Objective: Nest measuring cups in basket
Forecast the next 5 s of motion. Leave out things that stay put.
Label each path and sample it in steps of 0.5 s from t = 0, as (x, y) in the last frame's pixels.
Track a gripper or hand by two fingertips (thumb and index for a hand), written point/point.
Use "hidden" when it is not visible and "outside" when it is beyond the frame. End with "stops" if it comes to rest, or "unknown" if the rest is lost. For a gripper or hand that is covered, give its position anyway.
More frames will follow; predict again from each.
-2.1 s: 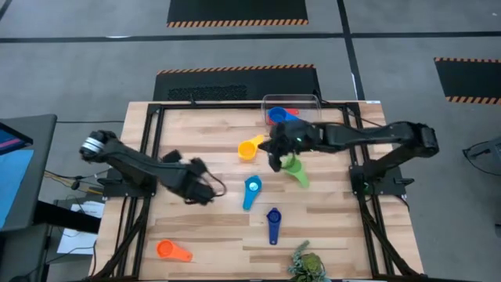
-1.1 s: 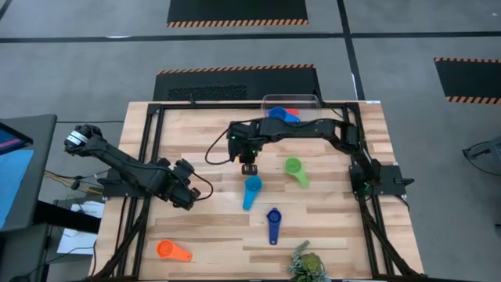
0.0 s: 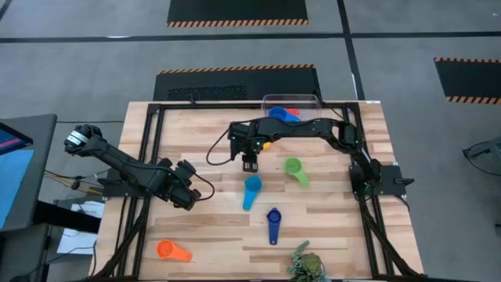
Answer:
yellow measuring cup: (258, 145) (261, 141) (261, 140) (261, 140) (261, 140) (261, 141) (262, 141) (267, 145) stops
robot's left gripper: (188, 179)/(188, 179) (189, 179)/(189, 179) (190, 177)/(190, 177) (191, 173)/(191, 173) (206, 154)/(206, 154) (239, 143)/(239, 143) (247, 140)/(247, 140) (260, 149)/(260, 149) (252, 154)/(252, 154) (258, 158)/(258, 158) (263, 165)/(263, 165)
robot's right gripper: (244, 159)/(245, 152) (253, 142)/(256, 136) (247, 140)/(249, 138) (243, 141)/(244, 141) (264, 169)/(264, 169) (294, 181)/(295, 181) (301, 192)/(301, 192) stops

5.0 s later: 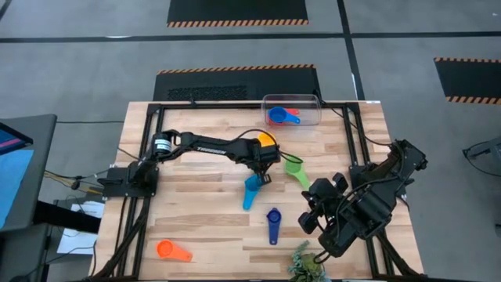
robot's left gripper: (263, 165)/(263, 165) (269, 160)/(269, 160) (276, 154)/(276, 154) (228, 168)/(228, 168) (198, 170)/(198, 170) (206, 148)/(206, 148) (206, 135)/(206, 135) (209, 142)/(209, 142) stops
robot's right gripper: (302, 193)/(302, 193) (302, 195)/(303, 194) (302, 195)/(302, 194) (300, 190)/(300, 189) (295, 160)/(295, 159) (255, 138)/(255, 138) (254, 120)/(254, 120) (254, 132)/(255, 129) (252, 136)/(256, 126) (259, 140)/(263, 128) (245, 132)/(249, 119)

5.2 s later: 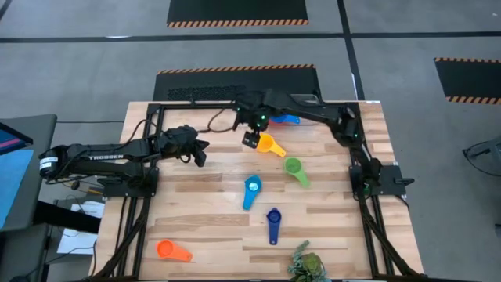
yellow measuring cup: (268, 145) (268, 145) (268, 145) (268, 145) (268, 145) (268, 145) (268, 145) (269, 146) (270, 148) (270, 153) (268, 160)
robot's right gripper: (249, 140)/(254, 128) (254, 145)/(260, 134) (265, 153)/(270, 140) (257, 155)/(262, 143) (261, 156)/(265, 144) (264, 154)/(267, 141) (261, 155)/(263, 143) (262, 156)/(265, 144) (261, 156)/(264, 146) (262, 157)/(262, 157) (269, 161)/(269, 160)

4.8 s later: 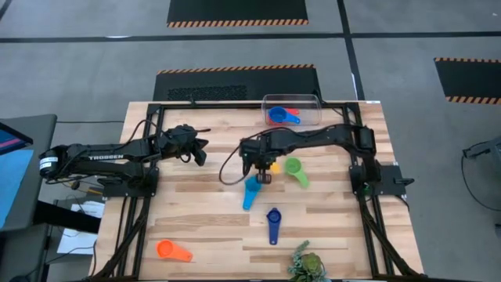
yellow measuring cup: (268, 160) hidden (290, 95) (292, 101) (292, 106) (287, 111) (282, 116) stops
human hand: outside outside outside outside (312, 280)/(315, 269) (308, 279)/(310, 268) (304, 279)/(305, 266) outside outside outside outside
robot's left gripper: (208, 142)/(208, 142) (209, 143)/(209, 143) (206, 138)/(206, 138) (206, 137)/(206, 137) (205, 138)/(205, 138) (205, 138)/(205, 138) (205, 138)/(205, 138) (205, 139)/(205, 139) (205, 146)/(205, 146) (209, 166)/(209, 166) (211, 167)/(211, 167)
robot's right gripper: (258, 166)/(258, 166) (278, 135)/(278, 134) (285, 106)/(285, 106) (287, 102)/(287, 101) (291, 115)/(291, 114) (283, 118)/(283, 117) (283, 118)/(282, 114) (286, 117)/(286, 116) (272, 133)/(272, 132) (282, 160)/(282, 159) (293, 162)/(294, 162)

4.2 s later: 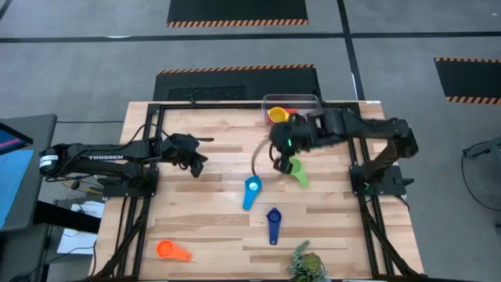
green measuring cup: (296, 171) (296, 171) (296, 171) (296, 171) (296, 171) (299, 172) (290, 145) (301, 93) (294, 102) (283, 110) (282, 111)
human hand: outside outside outside outside outside outside outside outside (319, 268)/(323, 255) (305, 266)/(304, 254) (303, 266)/(301, 251)
robot's right gripper: (273, 146)/(274, 145) (288, 164)/(288, 164) (295, 158)/(296, 157) (295, 160)/(298, 156) (294, 163)/(301, 155) (298, 165)/(300, 162) (285, 134)/(285, 133) (298, 77)/(298, 76) (287, 96)/(287, 96) (275, 102)/(275, 101) (274, 104)/(274, 101)

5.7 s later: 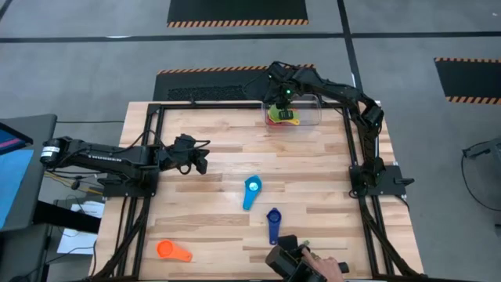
robot's left gripper: (209, 151)/(209, 151) (209, 151)/(209, 151) (210, 152)/(210, 152) (212, 159)/(212, 159) (203, 210)/(203, 210) (232, 184)/(232, 185) (251, 176)/(252, 183) (253, 170)/(254, 178) (251, 171)/(252, 179) (244, 170)/(245, 177) (237, 191)/(236, 198)
robot's right gripper: (276, 106)/(276, 102) (279, 105)/(279, 99) (267, 95)/(269, 91) (279, 146)/(280, 142) (279, 176)/(282, 171) (286, 182)/(290, 178) (293, 179)/(297, 175) (301, 172)/(305, 168) stops

